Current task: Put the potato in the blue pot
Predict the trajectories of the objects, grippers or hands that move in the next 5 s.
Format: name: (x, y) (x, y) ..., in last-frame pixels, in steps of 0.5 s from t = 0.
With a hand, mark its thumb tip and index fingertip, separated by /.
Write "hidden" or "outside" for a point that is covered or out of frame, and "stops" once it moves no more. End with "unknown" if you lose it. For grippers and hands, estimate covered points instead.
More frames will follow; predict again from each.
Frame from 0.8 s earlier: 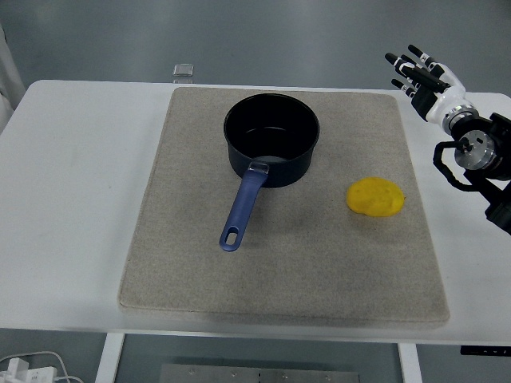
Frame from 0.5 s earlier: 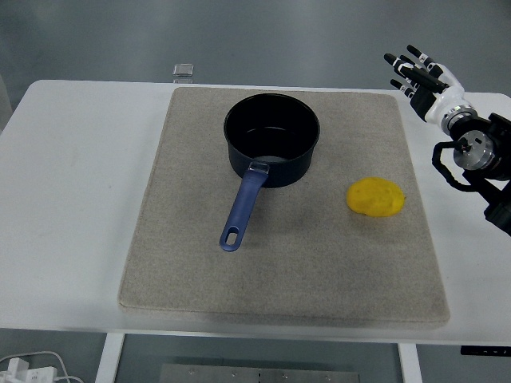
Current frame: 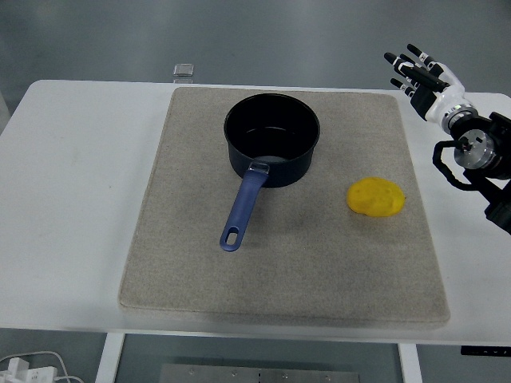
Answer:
five-fingered robot hand: (386, 56)/(410, 46) (387, 44)/(411, 34) (388, 42)/(413, 30) (383, 44)/(407, 22) (378, 83)/(386, 33) (387, 145)/(372, 87) (380, 190)/(357, 136) (377, 214)/(352, 163) (379, 220)/(352, 171) (382, 219)/(355, 175) (383, 216)/(358, 177)

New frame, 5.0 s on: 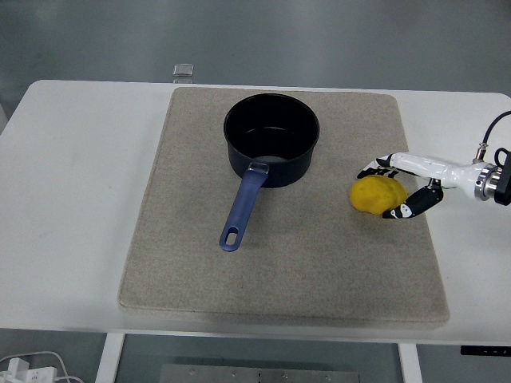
yellow potato: (378, 195) (385, 180) (414, 138) (428, 80) (346, 54) (275, 63) (258, 118) (257, 120) (260, 142) (273, 148) (287, 140)
five-fingered robot hand: (383, 215)/(358, 176) (388, 200)/(364, 161) (416, 159)/(395, 118) (428, 104)/(410, 58) (348, 78)/(326, 31) (280, 86)/(255, 41) (264, 136)/(241, 99) (264, 138)/(240, 101) (265, 138)/(239, 91) (268, 119)/(249, 67) (312, 73)/(316, 29)

